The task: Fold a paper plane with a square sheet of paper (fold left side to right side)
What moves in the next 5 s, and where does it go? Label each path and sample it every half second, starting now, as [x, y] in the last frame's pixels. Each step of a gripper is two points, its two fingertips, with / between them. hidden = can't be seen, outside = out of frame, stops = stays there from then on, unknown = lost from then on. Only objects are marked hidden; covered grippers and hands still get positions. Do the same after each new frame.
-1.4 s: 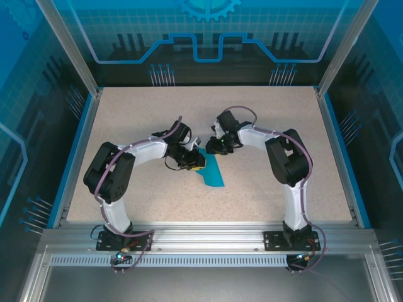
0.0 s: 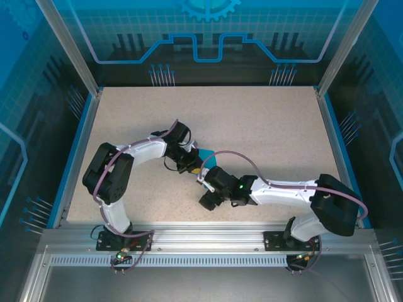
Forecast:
robot's left gripper: [203, 171]/[203, 171] [203, 171]/[203, 171] [192, 170]/[198, 167] [199, 157]/[202, 156] [208, 165]/[209, 165] stops
robot's right gripper: [204, 198]/[216, 183] [205, 188]/[208, 184] [206, 188]/[206, 188] [204, 188]/[204, 188] [203, 187]/[203, 187] [205, 180]/[205, 180] [209, 178]/[209, 178] [209, 177]/[209, 177] [207, 180]/[210, 178] [209, 182]/[212, 180] [210, 178]/[211, 177]

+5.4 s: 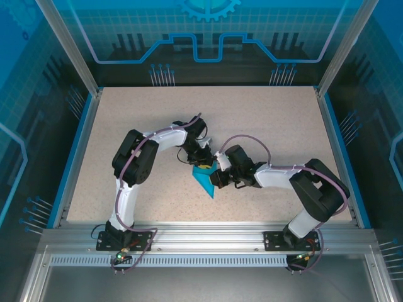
robot's left gripper: [208, 168]/[211, 168] [203, 161]/[209, 160] [200, 162]/[203, 162] [200, 164]/[202, 164] [200, 165]/[202, 164] [200, 165]/[202, 164] [200, 165]/[202, 164] [200, 165]/[203, 164] [195, 153]/[200, 152] [197, 174]/[199, 173] [201, 178]/[203, 178]

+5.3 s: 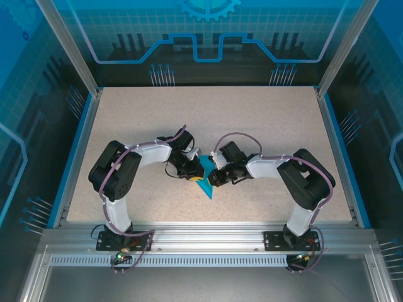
robot's right gripper: [209, 182]/[210, 181] [209, 182]/[210, 181] [210, 179]/[215, 178] [208, 188]/[208, 188] [202, 187]/[203, 187] [206, 191]/[206, 191] [208, 192]/[208, 192] [205, 191]/[205, 191] [205, 193]/[205, 193] [207, 193]/[207, 193] [208, 194]/[209, 194]

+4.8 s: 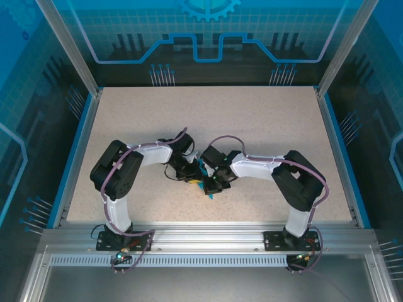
robot's left gripper: [199, 182]/[200, 182] [199, 182]/[200, 182] [199, 183]/[200, 182] [199, 182]/[200, 182] [199, 183]/[201, 182] [199, 182]/[201, 182] [195, 176]/[199, 176] [202, 189]/[203, 189] stops
robot's right gripper: [208, 193]/[208, 193] [209, 195]/[209, 195] [212, 198]/[212, 198] [215, 200]/[215, 200] [208, 194]/[208, 194] [210, 194]/[210, 194] stops

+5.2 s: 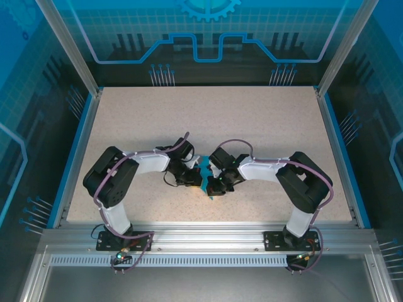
robot's left gripper: [200, 186]/[200, 186] [192, 179]/[192, 179] [183, 172]/[183, 172] [177, 169]/[185, 165] [183, 179]/[192, 173] [188, 181]/[197, 175] [195, 175]/[201, 172] [198, 170]/[200, 169] [198, 170]/[200, 169] [193, 170]/[199, 166] [182, 163]/[189, 158]
robot's right gripper: [210, 195]/[210, 195] [210, 195]/[210, 195] [210, 195]/[210, 195] [208, 181]/[215, 180] [209, 177]/[213, 176] [212, 178]/[212, 178] [214, 175]/[219, 174] [207, 190]/[213, 187] [205, 191]/[211, 188] [208, 190]/[208, 190] [205, 190]/[205, 190]

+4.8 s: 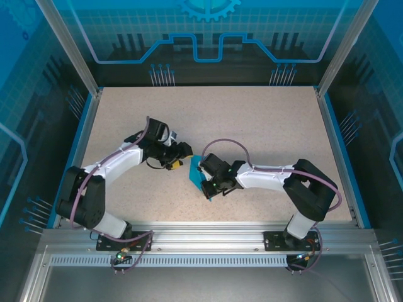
robot's left gripper: [182, 164]/[192, 156] [188, 173]/[194, 169] [195, 176]/[200, 172] [194, 178]/[201, 174] [194, 178]/[201, 174] [194, 178]/[201, 174] [194, 178]/[201, 173] [193, 177]/[201, 172] [186, 176]/[192, 172] [188, 177]/[192, 175] [190, 176]/[194, 173]
robot's right gripper: [206, 191]/[206, 191] [206, 192]/[206, 192] [205, 192]/[205, 192] [205, 193]/[206, 192] [204, 194]/[208, 193] [204, 197]/[207, 195] [206, 198]/[209, 197] [205, 195]/[210, 193] [206, 196]/[212, 192] [200, 198]/[206, 194] [204, 198]/[209, 194]

